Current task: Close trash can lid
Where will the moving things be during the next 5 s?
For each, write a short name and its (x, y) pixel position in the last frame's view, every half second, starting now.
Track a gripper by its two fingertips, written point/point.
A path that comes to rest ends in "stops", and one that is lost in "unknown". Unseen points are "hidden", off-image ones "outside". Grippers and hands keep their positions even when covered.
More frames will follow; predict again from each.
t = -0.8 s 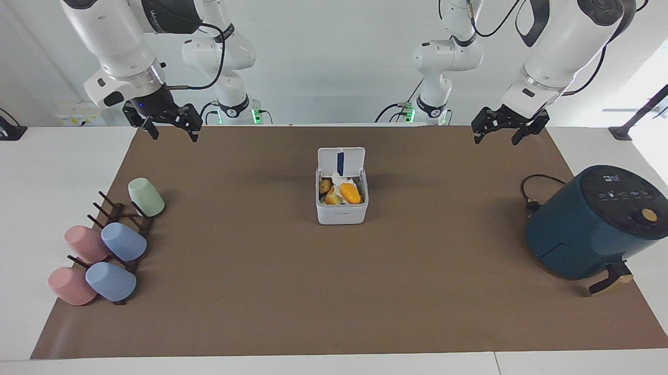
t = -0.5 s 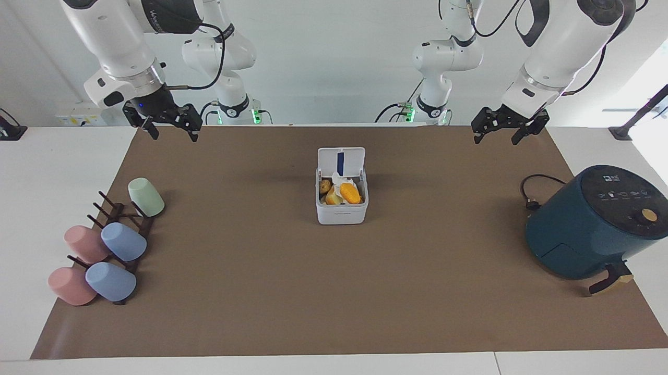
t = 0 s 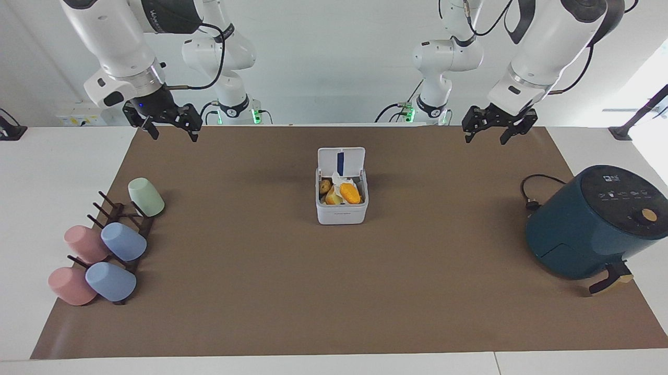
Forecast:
white trash can lid: (341, 161) (341, 161) (341, 161) (341, 162) (341, 168) (341, 177) (341, 181) stops
robot's left gripper: (470, 140)/(504, 141) (409, 136)/(413, 136) (341, 127)/(342, 127) (338, 146)/(338, 146) (344, 162)/(344, 162) (347, 181)/(348, 181) (350, 191)/(350, 191) (355, 200)/(355, 200) (353, 203)/(353, 203) stops

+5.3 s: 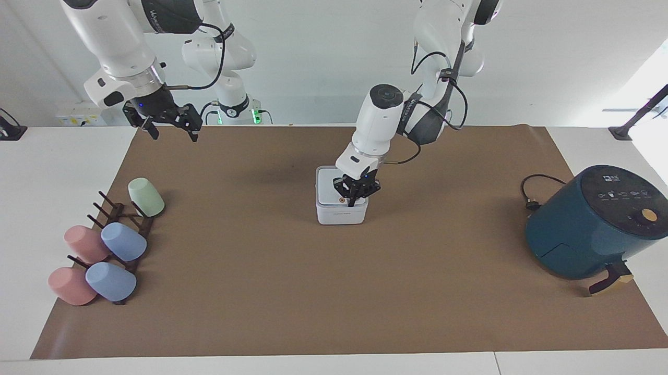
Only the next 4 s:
robot's left gripper: (350, 205)/(350, 205) (348, 205)/(348, 205) (348, 206)/(348, 206) (348, 206)/(348, 206) (357, 198)/(358, 198) (410, 183)/(410, 183) (486, 162)/(493, 162) (491, 136)/(525, 137) (493, 130)/(526, 131)

